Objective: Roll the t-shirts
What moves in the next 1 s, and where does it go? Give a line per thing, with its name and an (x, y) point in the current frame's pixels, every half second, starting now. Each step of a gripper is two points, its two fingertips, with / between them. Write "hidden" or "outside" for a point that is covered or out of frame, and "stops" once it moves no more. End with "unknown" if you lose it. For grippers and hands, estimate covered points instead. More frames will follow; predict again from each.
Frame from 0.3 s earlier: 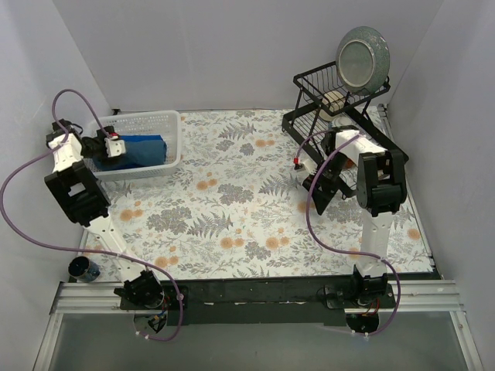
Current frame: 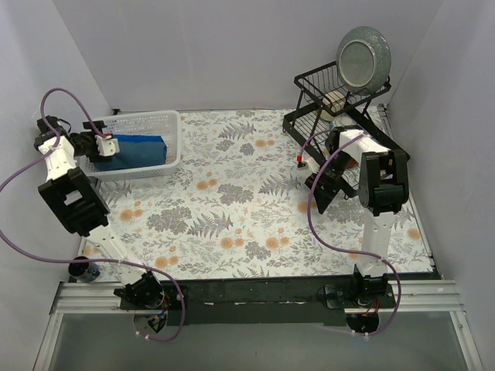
robot's left gripper: (107, 127)/(113, 150) (131, 104)/(144, 120) (185, 117)/(205, 126)
robot's right gripper: (321, 213)/(328, 203) (318, 208)/(325, 199) (289, 173)/(295, 154)

